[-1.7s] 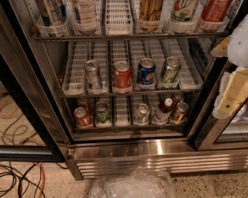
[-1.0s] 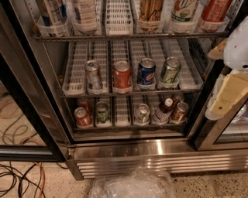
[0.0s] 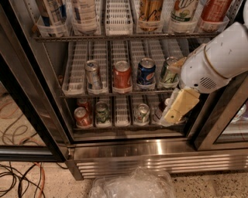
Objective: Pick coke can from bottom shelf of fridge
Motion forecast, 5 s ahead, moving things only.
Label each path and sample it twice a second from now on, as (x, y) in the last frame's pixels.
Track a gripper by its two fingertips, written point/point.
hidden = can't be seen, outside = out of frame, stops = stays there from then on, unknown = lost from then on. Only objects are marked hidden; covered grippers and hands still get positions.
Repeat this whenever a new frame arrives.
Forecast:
robot gripper with yellow fingers: (161, 123)/(168, 68) (134, 120)/(142, 69) (107, 117)/(116, 69) (81, 117)/(96, 73) (63, 118)/(90, 79) (60, 120)/(87, 80) (39, 136)/(74, 96) (15, 159)/(59, 118) (20, 167)/(71, 125) (31, 167)/(85, 125) (34, 163)/(87, 125)

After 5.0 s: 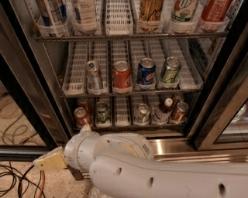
robot gripper with yellow fingers: (34, 163)/(87, 125) (50, 156)/(98, 127) (52, 151)/(98, 126) (45, 147)/(92, 124) (43, 145)/(91, 123) (48, 143)/(92, 125) (59, 138)/(96, 129) (72, 134)/(96, 130) (75, 132)/(99, 129) (79, 128)/(102, 126) (81, 125)/(105, 123)

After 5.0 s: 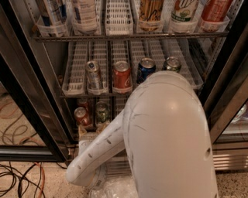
red coke can: (83, 117) (83, 117) (83, 117) (83, 117) (83, 117) (84, 117) (85, 117) (84, 116) (81, 113) (80, 109) (86, 106)
robot gripper with yellow fingers: (81, 125)/(105, 123) (77, 123)/(102, 120) (75, 121)/(100, 118) (73, 119)/(99, 116) (72, 117)/(98, 113) (74, 117)/(95, 114) (75, 116)/(93, 114) (73, 116)/(92, 113) (69, 113)/(89, 109) (68, 110)/(89, 104) (74, 108)/(95, 101)

